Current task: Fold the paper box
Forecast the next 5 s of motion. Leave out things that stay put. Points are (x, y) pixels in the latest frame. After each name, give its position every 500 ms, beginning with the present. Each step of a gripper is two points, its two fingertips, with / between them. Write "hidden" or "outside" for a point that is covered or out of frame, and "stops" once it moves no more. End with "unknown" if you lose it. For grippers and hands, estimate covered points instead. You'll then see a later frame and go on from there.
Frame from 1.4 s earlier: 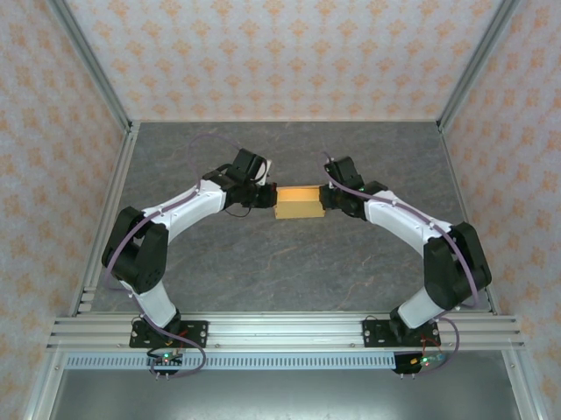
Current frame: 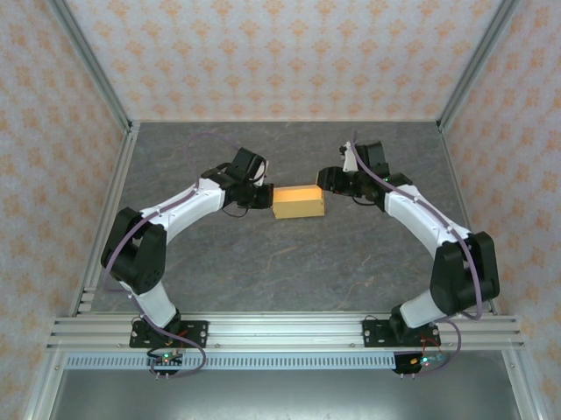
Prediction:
orange paper box: (298, 201) (297, 202) (296, 203) (295, 204) (295, 204) (295, 204) (295, 204) (295, 204) (295, 204) (295, 205) (293, 214)
robot's left gripper: (269, 201)/(269, 201) (269, 201)/(269, 201) (265, 201)/(270, 201) (258, 208)/(267, 208) (261, 208)/(273, 208) (260, 199)/(275, 196) (266, 200)/(275, 197) (269, 198)/(275, 196) (269, 198)/(275, 196) (268, 202)/(275, 200) (267, 230)/(276, 228)
robot's right gripper: (319, 180)/(330, 182) (316, 190)/(325, 193) (315, 189)/(323, 193) (315, 189)/(323, 193) (315, 190)/(323, 193) (315, 191)/(323, 194) (315, 192)/(322, 195) (315, 192)/(324, 195) (317, 196)/(327, 200) (318, 198)/(323, 199) (319, 223)/(324, 224)

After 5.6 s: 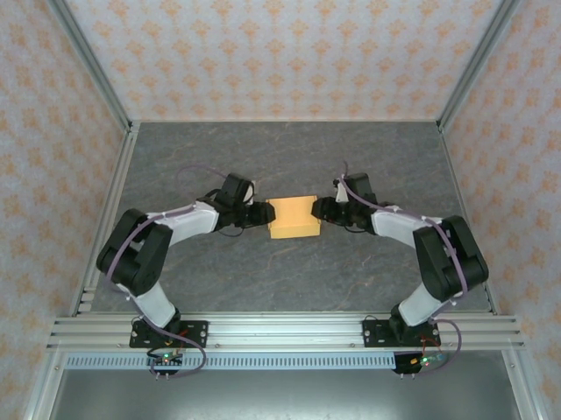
orange paper box: (294, 217) (294, 217) (294, 217) (292, 217) (293, 215) (292, 212) (291, 210) (291, 210) (289, 207) (286, 204) (286, 204)
robot's left gripper: (261, 219)/(273, 216) (256, 216)/(271, 213) (268, 185)/(285, 185) (287, 193)/(301, 197) (294, 198)/(305, 201) (290, 193)/(305, 197) (276, 177)/(295, 183) (254, 166)/(273, 173) (270, 182)/(284, 185) (275, 191)/(284, 192) (275, 191)/(283, 192)
robot's right gripper: (313, 210)/(323, 213) (317, 212)/(331, 213) (315, 233)/(333, 230) (315, 233)/(330, 231) (317, 229)/(328, 229) (315, 227)/(326, 226) (317, 226)/(332, 224) (317, 212)/(334, 214) (297, 213)/(312, 222) (296, 207)/(307, 216) (300, 206)/(313, 213)

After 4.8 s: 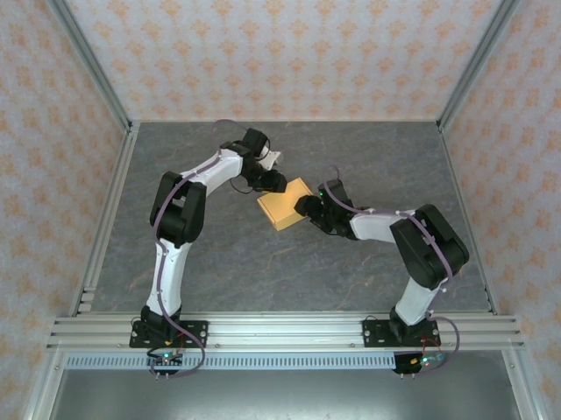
orange paper box: (286, 204) (287, 203) (285, 195) (286, 191) (292, 192) stops
robot's left gripper: (275, 191)/(284, 192) (276, 191)/(283, 192) (274, 186)/(280, 187) (274, 183)/(279, 183) (275, 183)/(286, 184) (271, 184)/(286, 184) (243, 171)/(264, 172) (162, 191)/(196, 186) (162, 201)/(193, 196) (172, 198)/(202, 196) (172, 198)/(202, 196)
robot's right gripper: (299, 207)/(313, 216) (298, 204)/(308, 210) (298, 196)/(302, 201) (300, 192)/(303, 196) (306, 191)/(314, 198) (315, 191)/(326, 201) (340, 173)/(362, 179) (393, 194)/(425, 204) (389, 192)/(420, 202) (382, 188)/(411, 196) (380, 190)/(410, 198)

